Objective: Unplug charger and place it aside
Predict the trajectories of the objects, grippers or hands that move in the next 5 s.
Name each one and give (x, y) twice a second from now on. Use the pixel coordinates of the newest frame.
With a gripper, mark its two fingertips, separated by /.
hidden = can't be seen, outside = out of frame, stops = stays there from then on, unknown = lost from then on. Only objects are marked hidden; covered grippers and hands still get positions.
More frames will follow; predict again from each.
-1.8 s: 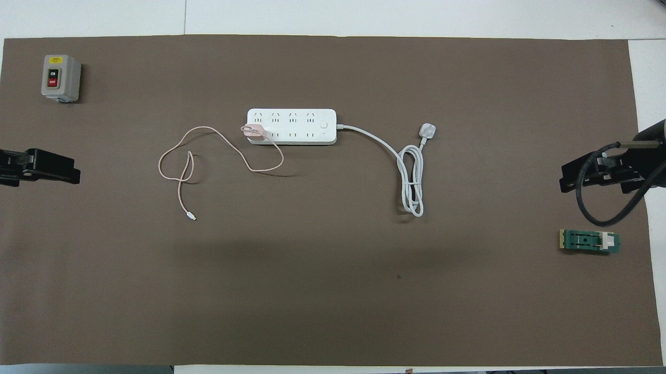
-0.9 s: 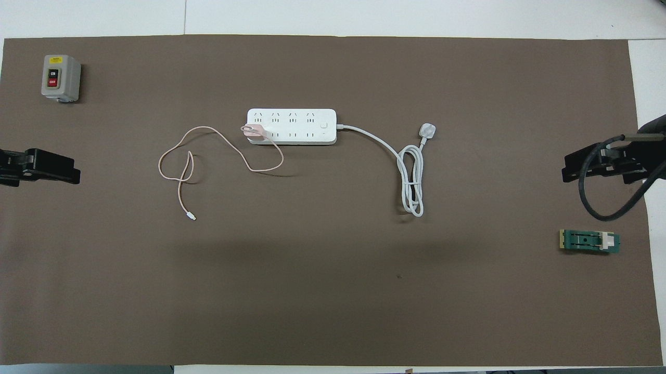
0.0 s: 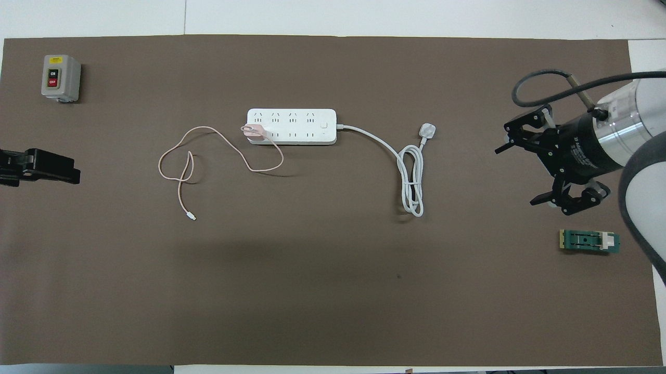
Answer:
robot's left gripper: (72, 176)/(15, 180) (73, 176)/(15, 180) (76, 177)/(19, 180) (74, 154)/(21, 182) (94, 120)/(69, 170) (167, 86)/(163, 131) (210, 81)/(211, 120) (222, 81)/(225, 119) (234, 89)/(236, 127) (242, 103)/(243, 139) (246, 105)/(248, 141)
robot's right gripper: (535, 198)/(502, 152) (478, 184)/(462, 136) (417, 187)/(409, 142) (395, 181)/(392, 137) (362, 173)/(357, 131) (355, 171)/(351, 129) (350, 167)/(346, 127) (342, 163)/(340, 125) (341, 162)/(338, 125) (333, 152)/(330, 115) (331, 149)/(328, 114)

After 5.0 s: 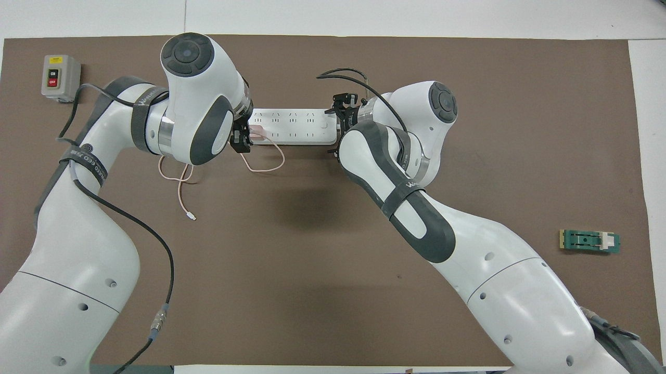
pink charger with cable: (254, 131) (254, 131) (254, 131) (254, 131) (254, 131) (254, 131) (252, 129) (241, 126) (224, 132) (197, 165) (172, 200)
robot's left gripper: (246, 105)/(248, 141) (248, 111)/(249, 143) (256, 114)/(257, 145) (256, 124)/(257, 142) (256, 126)/(257, 138) (256, 126)/(257, 138) (252, 124)/(252, 136) (236, 117)/(236, 131) (230, 124)/(224, 136) (204, 160)/(192, 168) (170, 203)/(155, 207)
robot's right gripper: (331, 149)/(328, 113) (328, 144)/(325, 108) (329, 142)/(325, 108) (328, 142)/(324, 109) (328, 142)/(324, 109) (328, 142)/(324, 109) (328, 142)/(324, 109) (328, 142)/(324, 109) (328, 140)/(323, 105) (366, 135)/(355, 96) (451, 144)/(422, 109)

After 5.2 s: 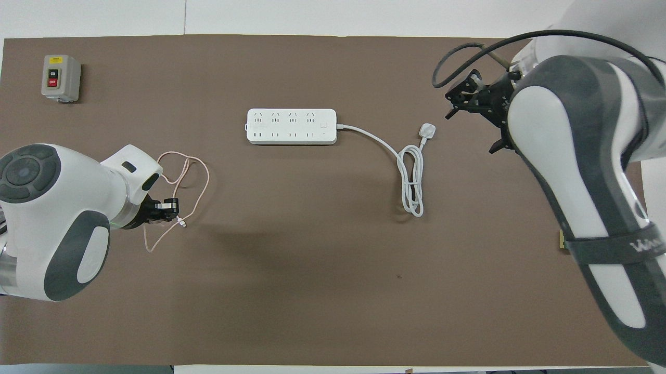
pink charger with cable: (165, 210) (166, 213) (156, 224) (153, 225) stops
robot's left gripper: (166, 215)/(152, 217) (173, 216)/(159, 216) (162, 228)/(140, 228) (133, 224)/(93, 226) (89, 190)/(43, 200) (39, 177)/outside (51, 172)/outside (62, 165)/(7, 177) (75, 174)/(20, 178) (79, 183)/(24, 187) (79, 184)/(24, 188)
robot's right gripper: (489, 146)/(450, 116) (585, 151)/(529, 147) (602, 170)/(543, 173) (610, 180)/(553, 180) (608, 171)/(550, 173) (642, 160)/(585, 165) (641, 161)/(584, 165) (642, 165)/(585, 170) stops

